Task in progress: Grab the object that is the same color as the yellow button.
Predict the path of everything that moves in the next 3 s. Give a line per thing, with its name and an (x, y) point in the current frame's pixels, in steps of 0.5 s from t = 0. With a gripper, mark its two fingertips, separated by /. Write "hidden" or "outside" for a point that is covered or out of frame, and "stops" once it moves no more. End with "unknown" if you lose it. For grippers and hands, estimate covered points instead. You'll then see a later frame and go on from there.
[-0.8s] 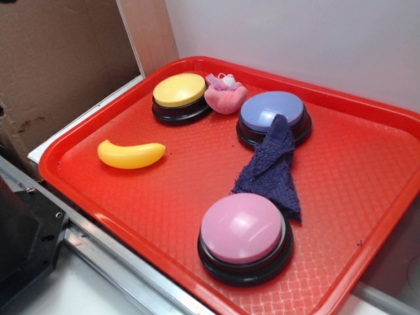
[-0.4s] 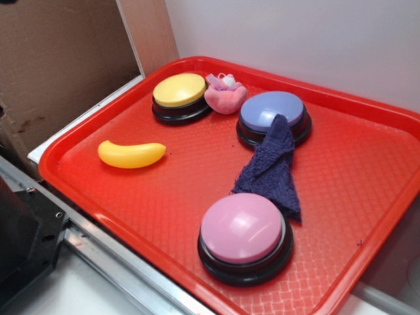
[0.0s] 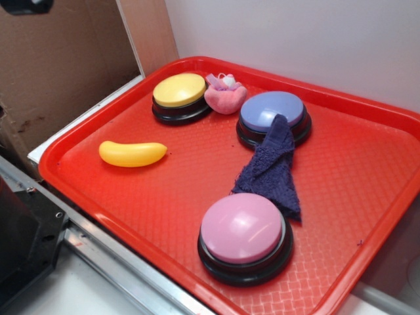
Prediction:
yellow toy banana: (133, 154) (133, 154) (132, 155) (131, 156) (122, 133) (111, 103) (105, 85)
robot's right gripper: outside/(38, 11) (29, 76)/(86, 55) (77, 135)/(124, 105) (93, 167)/(135, 138) (106, 172)/(134, 152) (95, 127)/(126, 115) (93, 62)/(127, 55)

